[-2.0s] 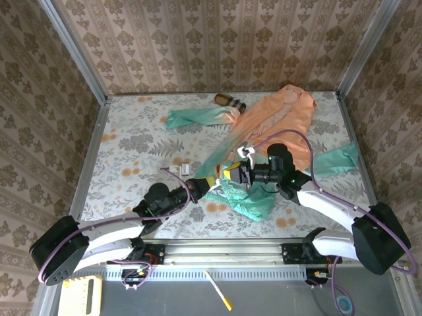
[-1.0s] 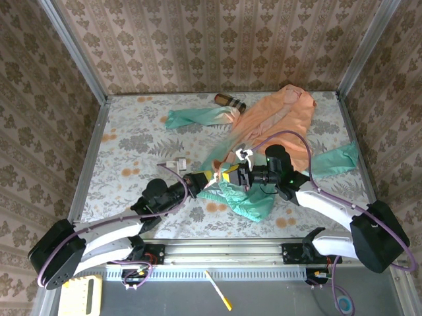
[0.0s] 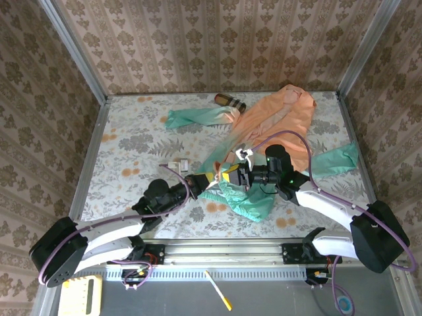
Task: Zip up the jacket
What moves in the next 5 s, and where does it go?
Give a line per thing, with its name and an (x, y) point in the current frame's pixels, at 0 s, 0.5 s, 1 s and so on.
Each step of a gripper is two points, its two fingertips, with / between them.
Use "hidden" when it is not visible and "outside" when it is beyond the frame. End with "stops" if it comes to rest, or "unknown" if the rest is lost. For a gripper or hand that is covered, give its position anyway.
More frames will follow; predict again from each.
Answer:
robot's left gripper: (211, 174)/(211, 174) (212, 175)/(212, 175) (211, 175)/(211, 175) (211, 175)/(211, 175) (212, 176)/(212, 176) (213, 177)/(213, 177) (214, 180)/(214, 180) (211, 181)/(211, 181) (206, 192)/(206, 192) (200, 198)/(200, 198) (201, 197)/(201, 197)
robot's right gripper: (223, 174)/(223, 174) (223, 173)/(223, 173) (222, 173)/(222, 173) (222, 173)/(222, 173) (223, 172)/(223, 172) (224, 170)/(224, 170) (224, 169)/(224, 169) (224, 172)/(224, 172) (225, 177)/(230, 173) (221, 197)/(225, 187) (209, 202)/(211, 192)

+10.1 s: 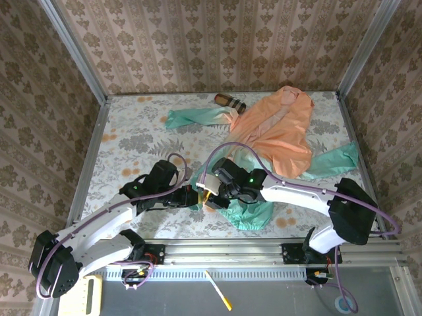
robot's left gripper: (199, 200)/(199, 200) (199, 201)/(199, 201) (199, 201)/(199, 201) (199, 202)/(199, 202) (194, 202)/(200, 202) (195, 205)/(203, 205) (196, 199)/(201, 198) (199, 199)/(199, 199) (197, 204)/(197, 204) (195, 204)/(195, 204) (190, 206)/(190, 206)
robot's right gripper: (207, 202)/(208, 197) (207, 203)/(209, 198) (209, 201)/(209, 200) (209, 199)/(209, 199) (209, 197)/(209, 197) (208, 199)/(208, 199) (208, 200)/(208, 200) (208, 199)/(208, 199) (211, 195)/(211, 195) (211, 194)/(211, 194) (212, 187)/(212, 187)

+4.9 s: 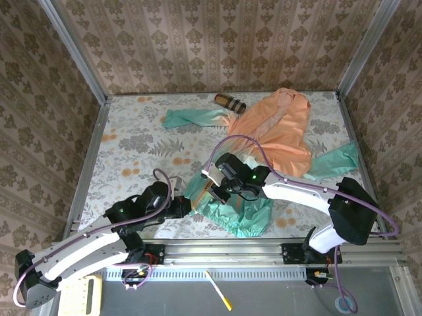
peach and mint green jacket: (260, 157) (258, 159) (257, 160) (257, 160) (256, 160) (256, 161) (254, 161) (250, 160) (246, 159) (242, 158) (239, 157)
robot's left gripper: (191, 205)/(191, 205) (185, 208)/(185, 208) (182, 209)/(183, 209) (181, 209)/(181, 209) (178, 207)/(178, 207) (176, 206)/(176, 206) (169, 204)/(169, 204) (162, 196)/(162, 196) (154, 184)/(154, 184) (147, 180)/(147, 180) (141, 180)/(141, 180)
robot's right gripper: (211, 189)/(211, 189) (215, 182)/(215, 182) (219, 173)/(219, 173) (222, 166)/(222, 166) (224, 152)/(224, 152) (232, 140)/(232, 140) (243, 131)/(243, 131) (245, 126)/(245, 126) (250, 121)/(250, 121) (253, 116)/(253, 116) (257, 113)/(257, 113)

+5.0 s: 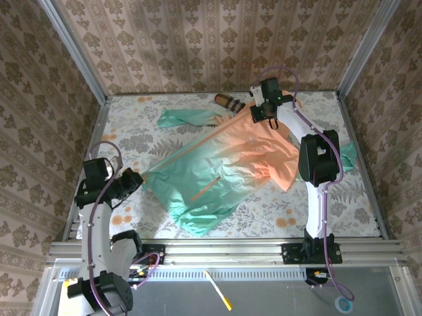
robot's left gripper: (141, 179)/(141, 179) (137, 180)/(137, 180) (135, 180)/(135, 180) (135, 180)/(135, 180) (134, 179)/(134, 179) (133, 178)/(133, 178) (132, 175)/(132, 175) (119, 174)/(127, 166) (105, 156)/(116, 148) (100, 137)/(119, 131) (120, 159)/(144, 156)
robot's right gripper: (257, 113)/(257, 113) (262, 111)/(262, 111) (269, 108)/(269, 108) (273, 104)/(273, 104) (274, 104)/(274, 104) (275, 106)/(275, 106) (274, 107)/(274, 107) (272, 106)/(282, 106) (280, 107)/(292, 106) (289, 124)/(303, 124) (286, 152)/(310, 151)

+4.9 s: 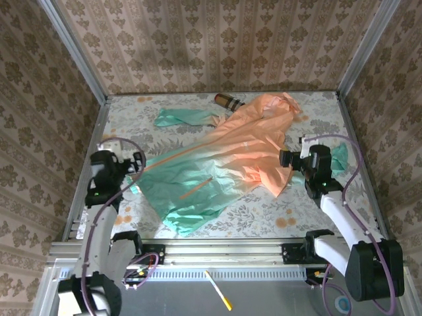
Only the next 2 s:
robot's left gripper: (113, 157)/(138, 153) (124, 158)/(148, 155) (123, 155)/(146, 153) (127, 149)/(149, 148) (128, 150)/(151, 150)

